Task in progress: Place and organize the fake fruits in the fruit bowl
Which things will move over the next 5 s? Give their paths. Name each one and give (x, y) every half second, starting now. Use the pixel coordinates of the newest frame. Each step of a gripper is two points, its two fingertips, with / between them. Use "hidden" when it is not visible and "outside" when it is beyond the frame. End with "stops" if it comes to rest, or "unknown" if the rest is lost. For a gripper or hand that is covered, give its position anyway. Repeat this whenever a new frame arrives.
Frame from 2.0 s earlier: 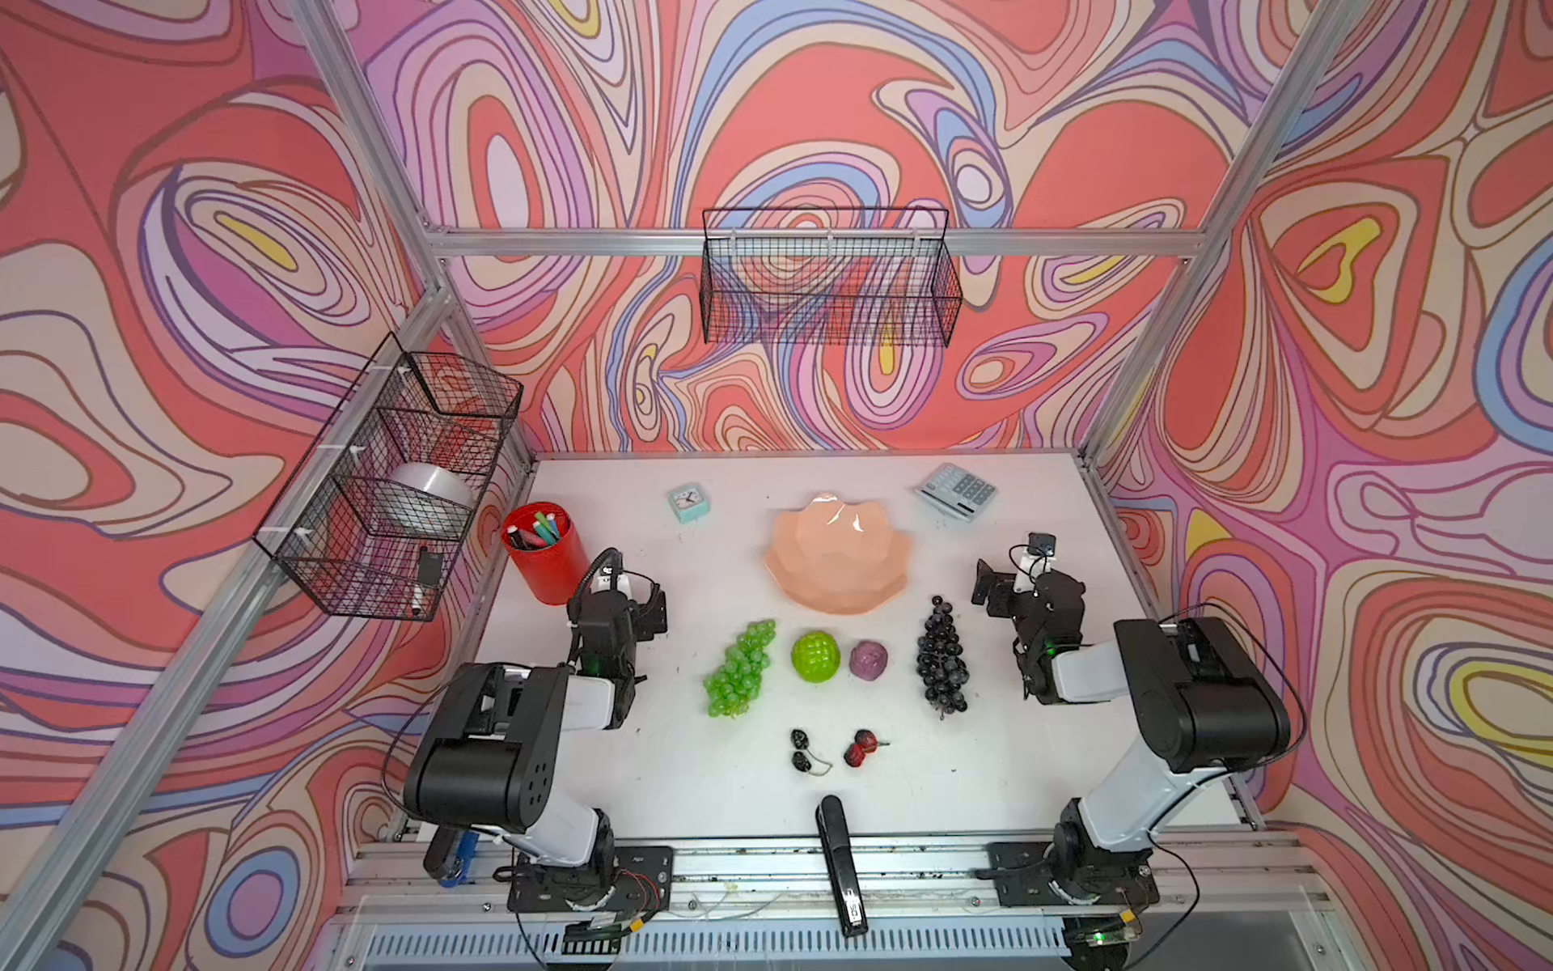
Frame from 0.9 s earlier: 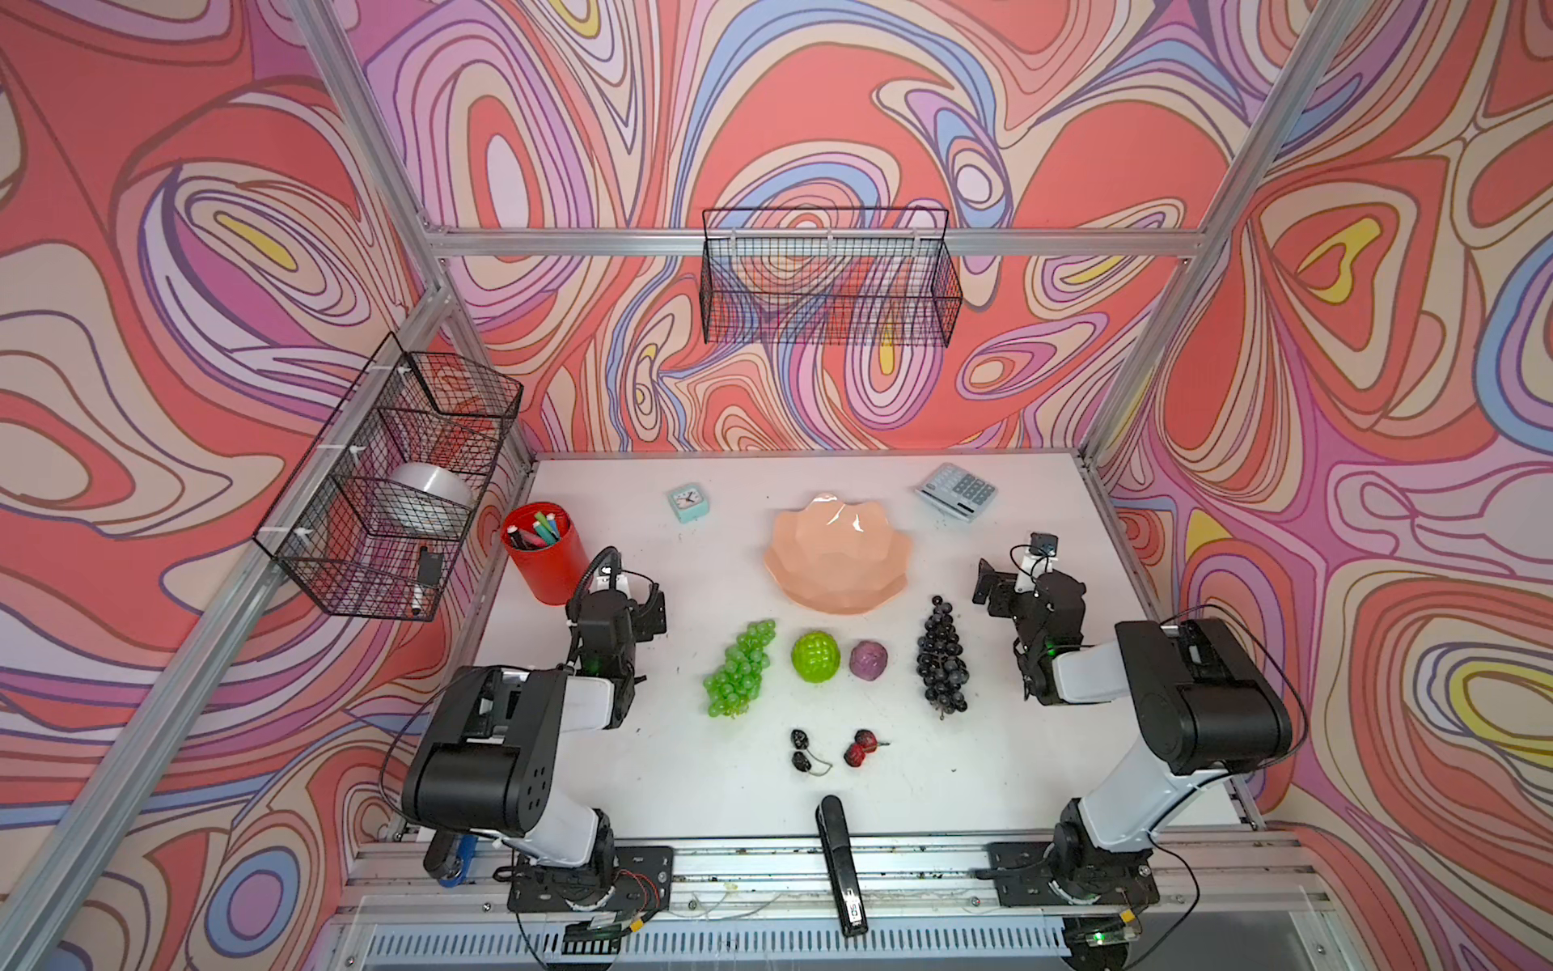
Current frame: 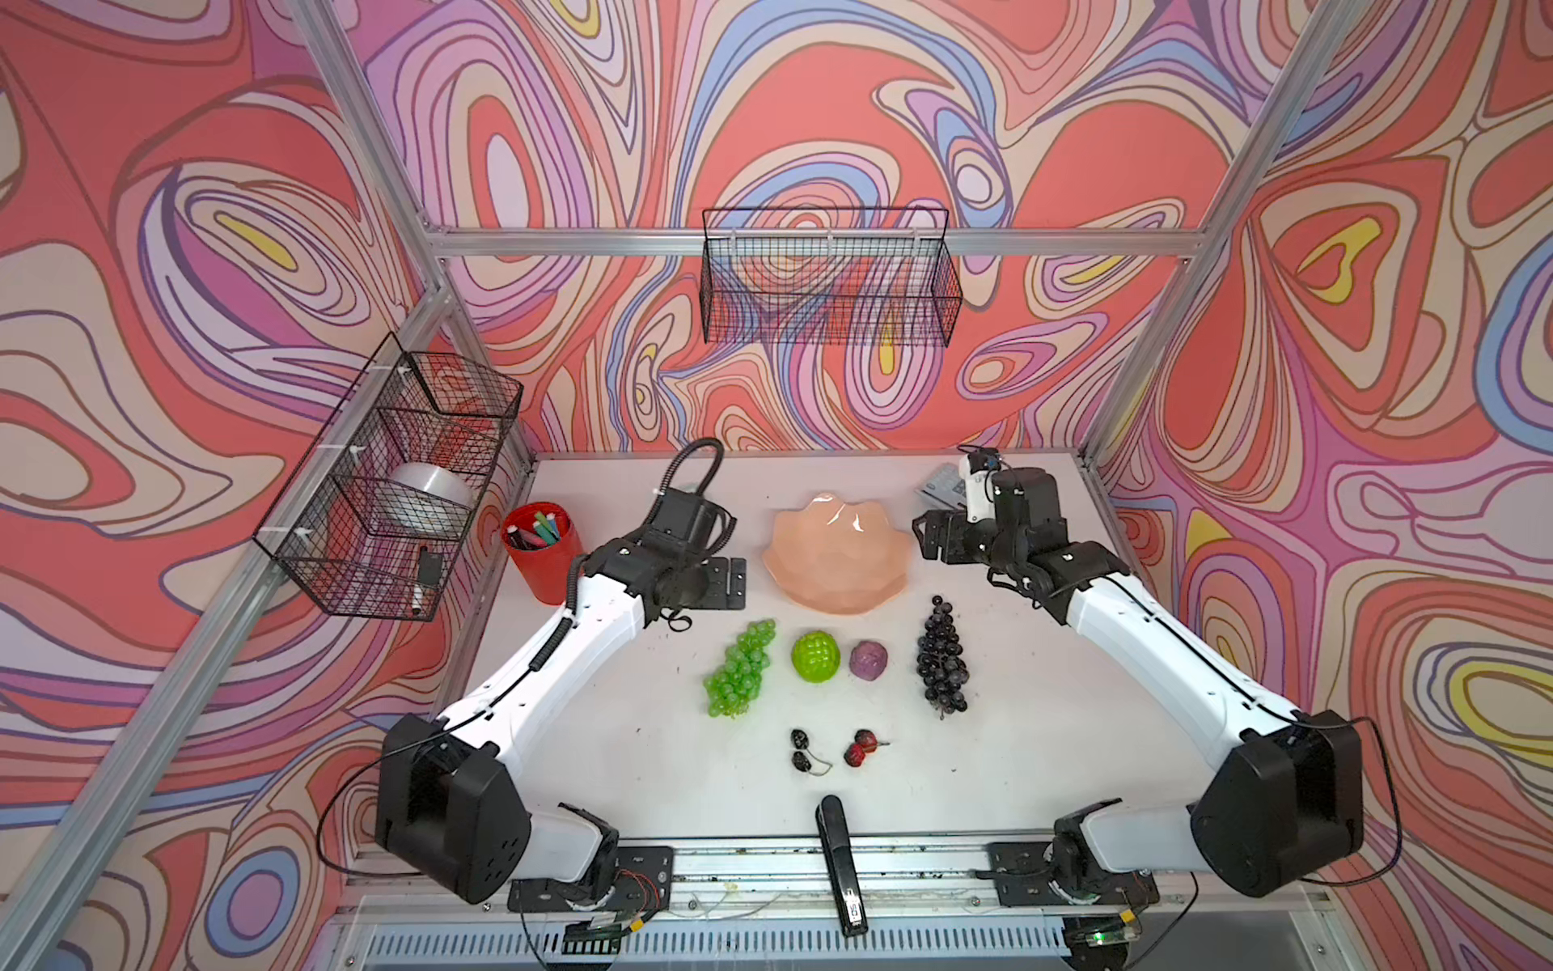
robot's left gripper: (679, 585)/(739, 586) (785, 646)/(839, 664) (794, 655)/(848, 674) (799, 660)/(845, 678) (806, 669)/(832, 679) (803, 656)/(845, 672) (818, 648)/(861, 666) (817, 643)/(863, 660) (825, 642)/(860, 654) (820, 644)/(855, 657) (811, 637)/(848, 648)
robot's right gripper: (916, 523)/(965, 523) (914, 539)/(962, 540) stops

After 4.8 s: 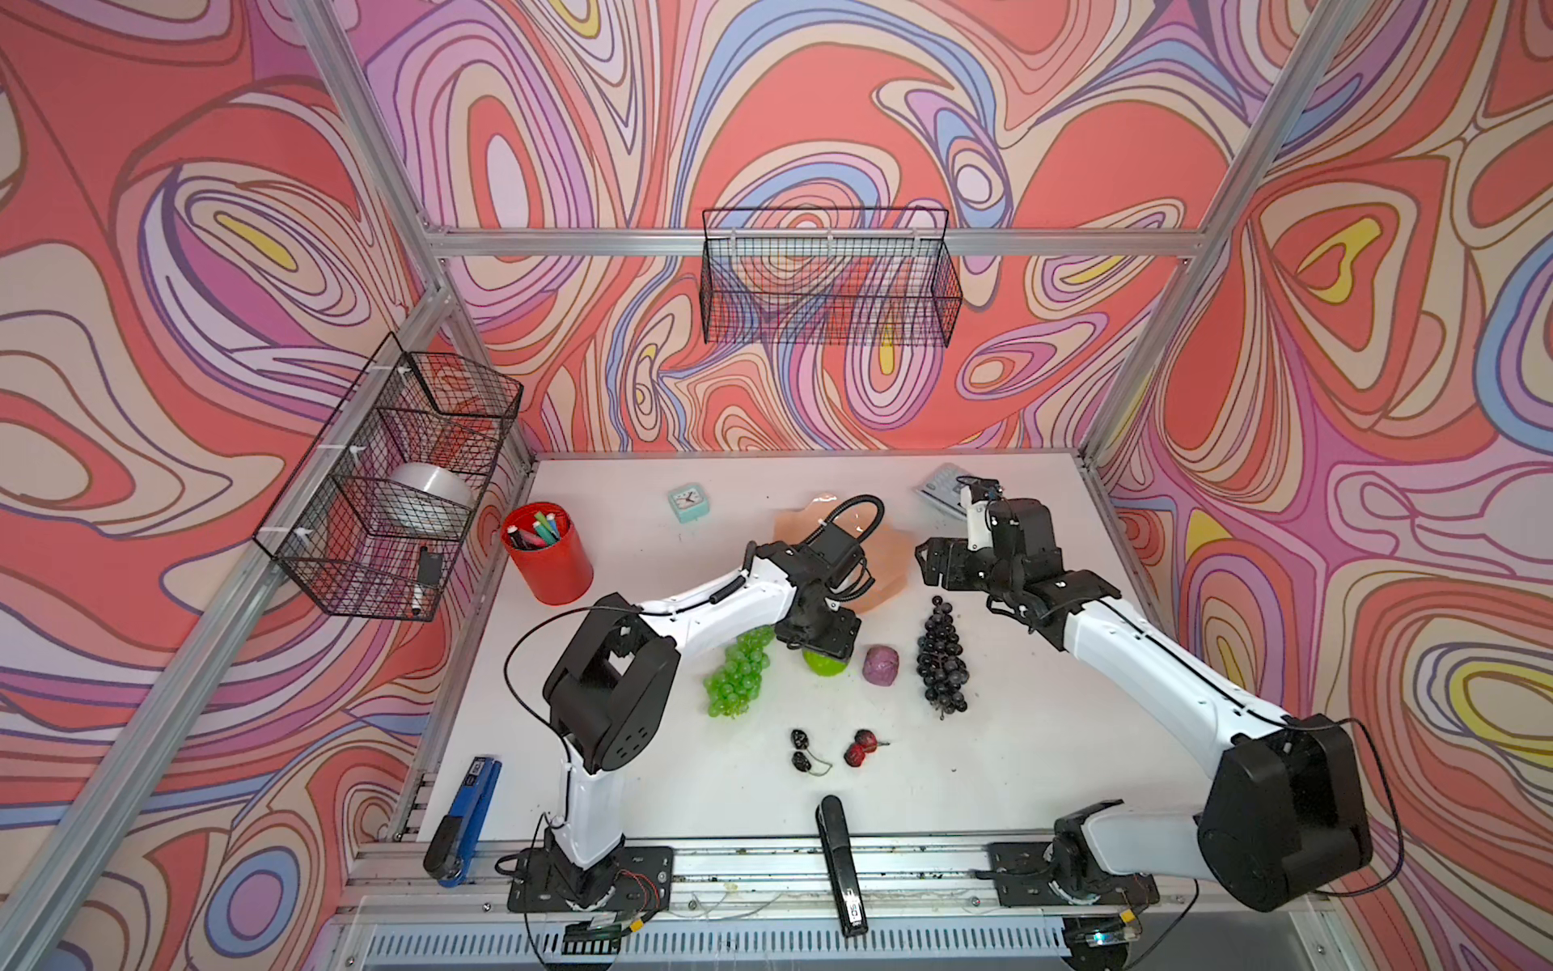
round green fruit: (825, 653) (819, 608) (829, 554) stops
robot's left gripper: (812, 641)/(849, 653) (802, 606)/(840, 612) (821, 534)/(856, 538) (809, 534)/(843, 539) (810, 537)/(843, 543) (808, 535)/(848, 541) (807, 507)/(855, 514) (773, 544)/(823, 549) (741, 581)/(794, 586) (728, 589)/(781, 594) (701, 597)/(756, 597)
robot's right gripper: (917, 551)/(965, 552) (913, 548)/(959, 549) (908, 560)/(953, 560) (871, 605)/(917, 597) (858, 642)/(905, 633) (860, 652)/(906, 644) (857, 659)/(902, 649) (857, 667)/(899, 654) (861, 668)/(891, 658) (858, 656)/(888, 647) (858, 548)/(888, 544)

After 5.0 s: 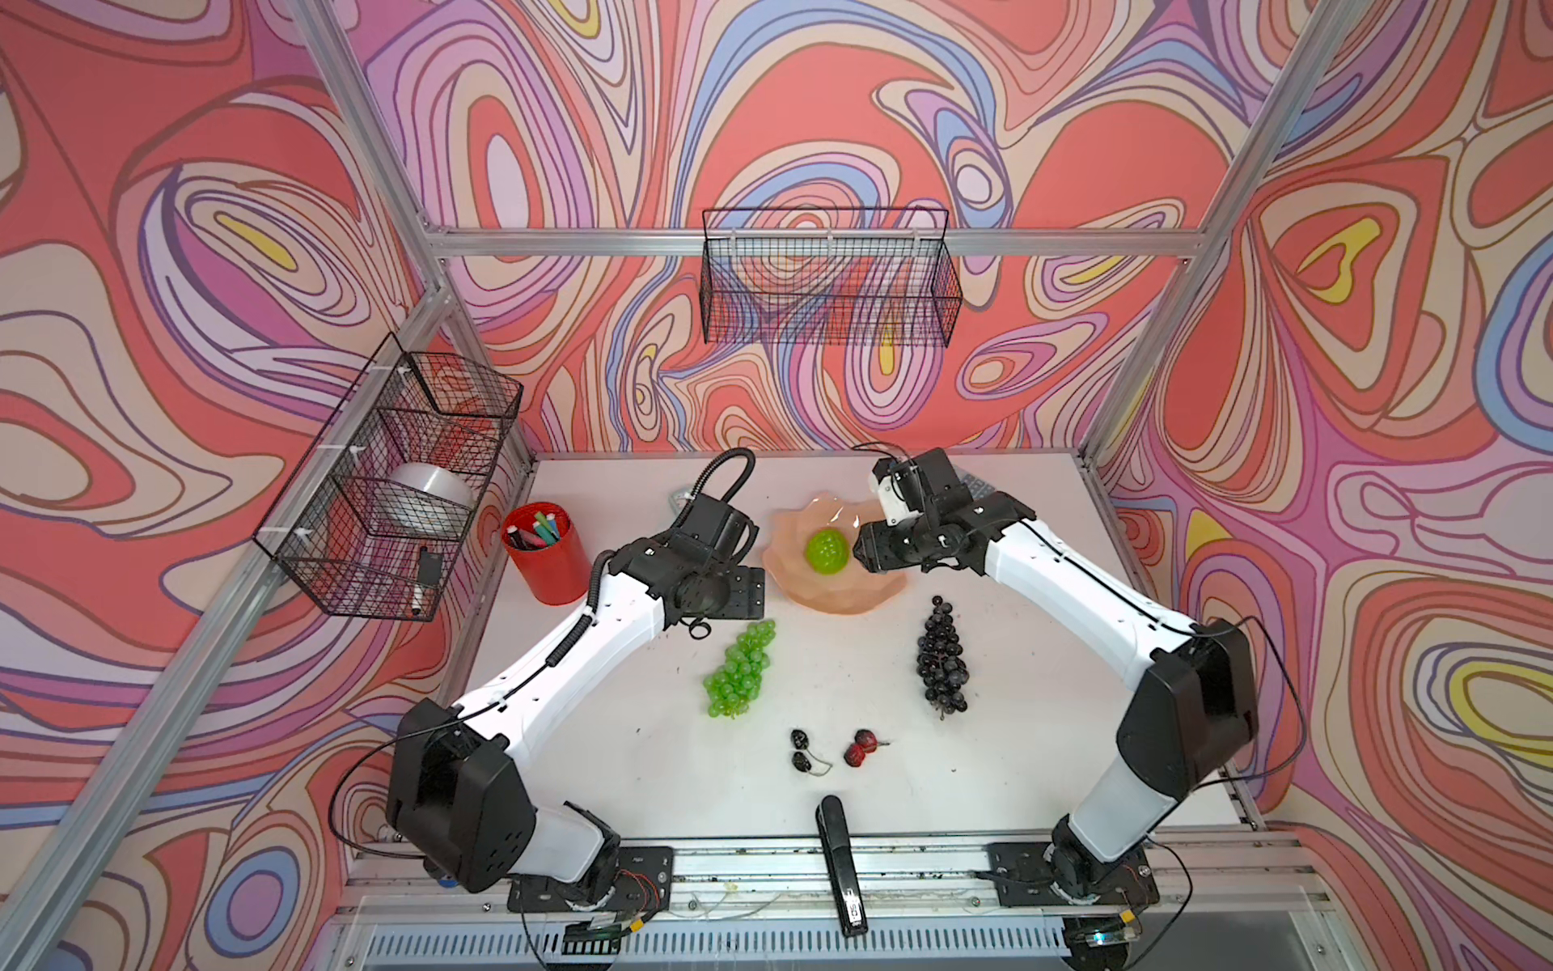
robot's left gripper: (701, 597)/(757, 597) (693, 605)/(749, 604) (683, 608)/(740, 606) (680, 609)/(738, 606) (683, 610)/(740, 607) (711, 637)/(759, 638) (697, 674)/(740, 674) (702, 734)/(738, 725) (719, 725)/(748, 717) (727, 719)/(745, 714) (731, 719)/(734, 718)
robot's right gripper: (857, 552)/(886, 547) (863, 549)/(889, 546) (854, 542)/(880, 539) (856, 545)/(885, 539) (853, 545)/(889, 538) (869, 518)/(909, 510) (875, 544)/(912, 539) (865, 553)/(899, 550) (858, 556)/(892, 551) stops

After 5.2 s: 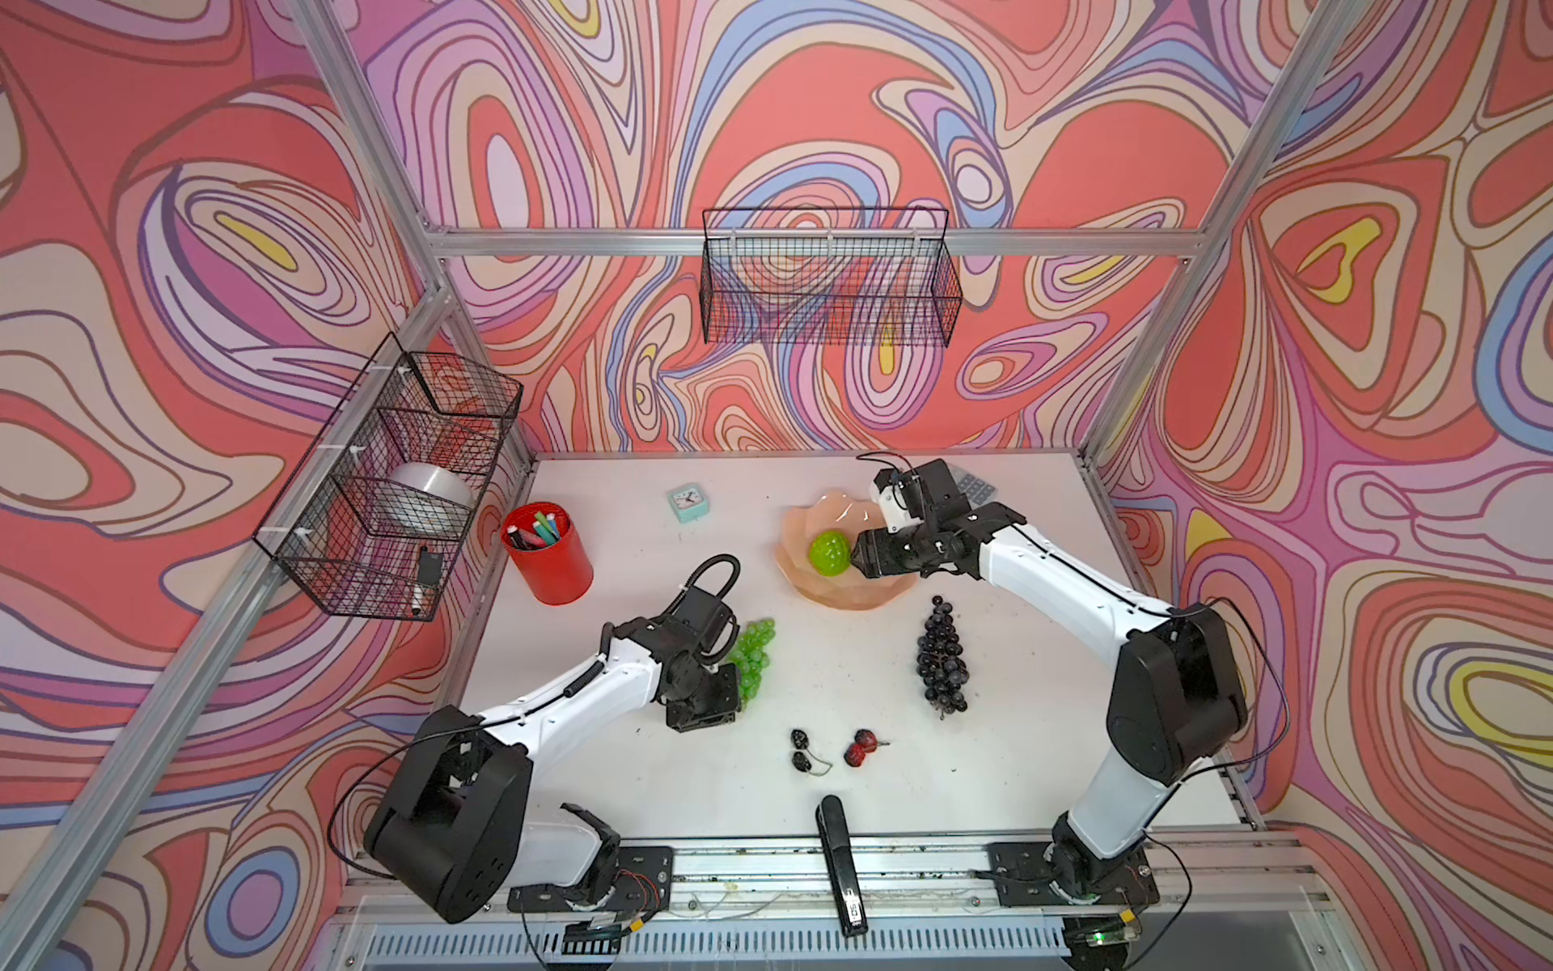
green grape bunch: (740, 668) (745, 670) (733, 655) (774, 568) (832, 536) (847, 541) (840, 568) (832, 572) (820, 568) stops
robot's left gripper: (731, 719)/(731, 718) (727, 706)/(728, 706) (738, 635)/(738, 635) (779, 555)/(779, 555) (839, 525)/(839, 525) (865, 530)/(865, 530) (852, 554)/(852, 554) (832, 553)/(832, 553) (816, 545)/(816, 545) (815, 534)/(815, 534) (812, 531)/(830, 527)
robot's right gripper: (852, 559)/(886, 554) (851, 559)/(884, 554) (851, 557)/(884, 552) (852, 538)/(886, 536) (873, 515)/(907, 516) stops

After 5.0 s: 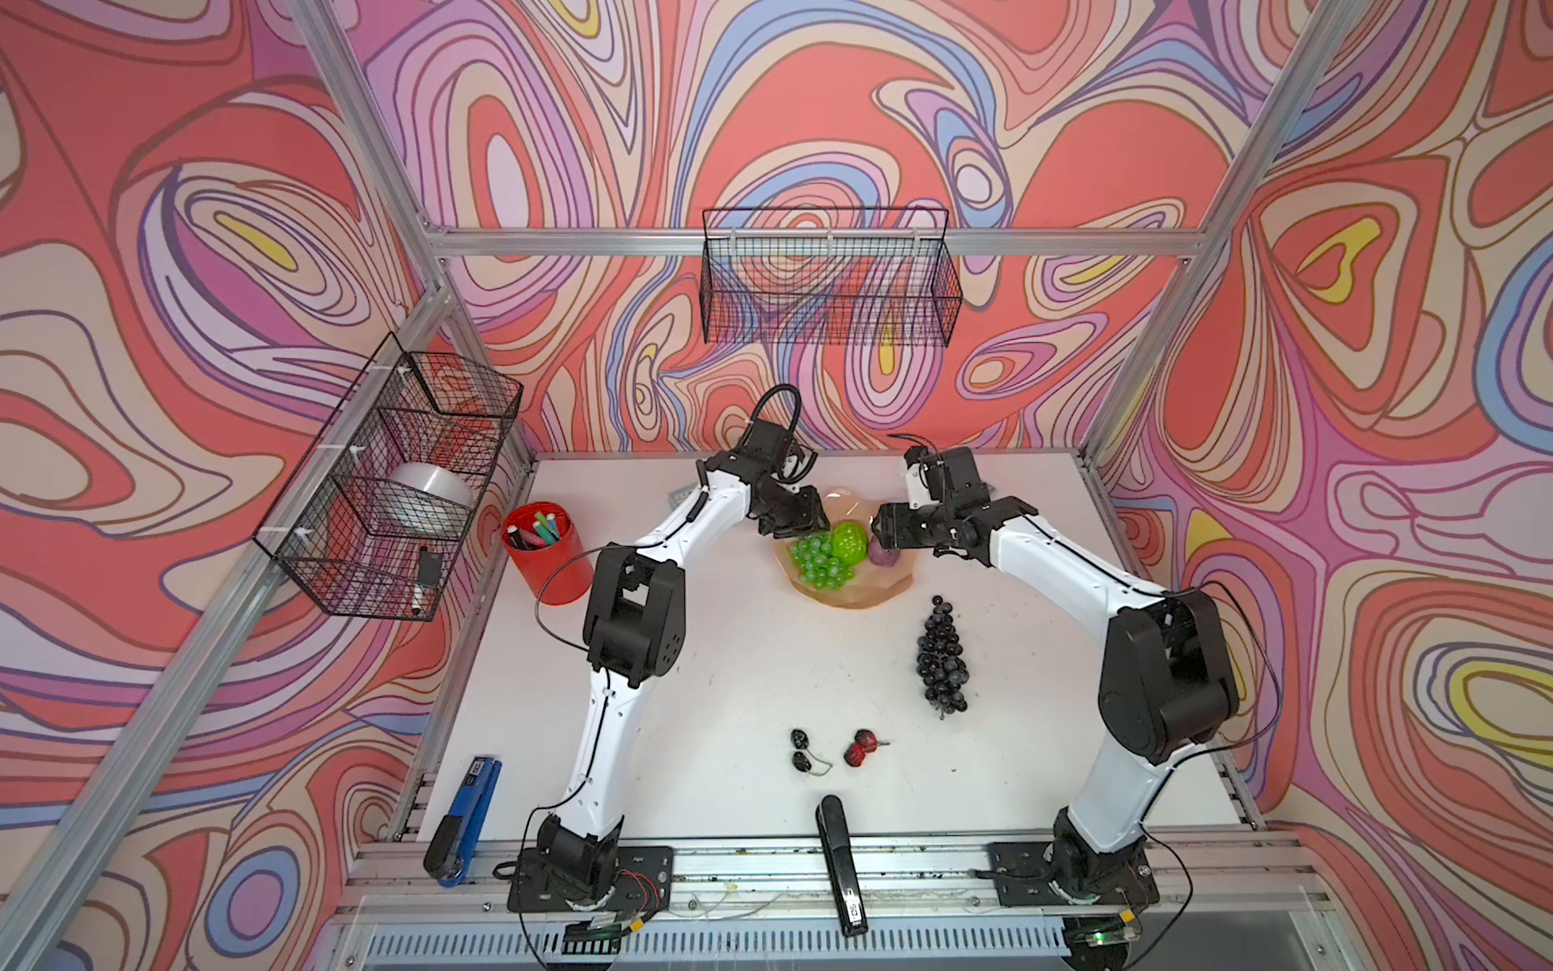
robot's left gripper: (812, 531)/(830, 528) (799, 526)/(825, 522) (767, 591)/(795, 586) (768, 599)/(795, 595) (766, 610)/(793, 606) stops
robot's right gripper: (874, 526)/(909, 525) (889, 523)/(925, 522) (919, 606)/(955, 605) (937, 714)/(968, 714) (927, 708)/(954, 707) (931, 696)/(955, 694) (931, 701)/(960, 699) (936, 707)/(959, 706) (941, 717)/(965, 718) (936, 716)/(958, 717) (942, 717)/(952, 717)

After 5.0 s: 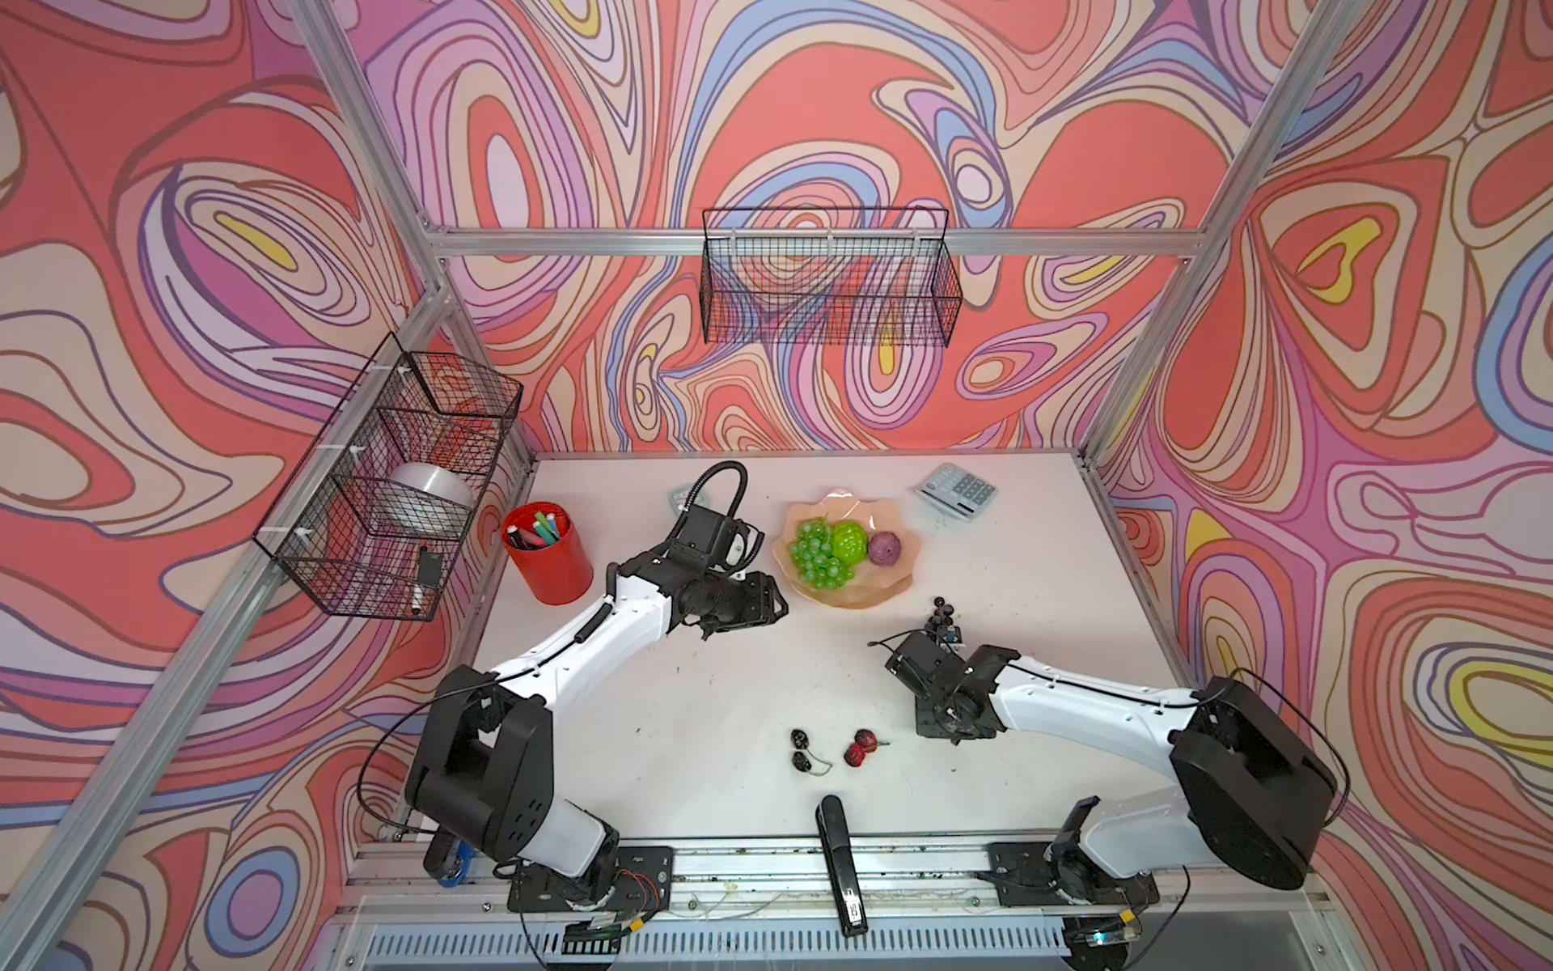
black grape bunch: (941, 658) (944, 658) (925, 616) (877, 535) (852, 542) (858, 560) (865, 558) (869, 553) stops
robot's right gripper: (942, 717)/(952, 717) (952, 712)/(953, 712) (931, 628)/(932, 627) (897, 525)/(899, 524) (861, 539)/(863, 539) (869, 557)/(871, 557) (868, 555)/(869, 555) (882, 552)/(883, 552) (899, 552)/(900, 552) (913, 545)/(914, 545) (891, 553)/(893, 553)

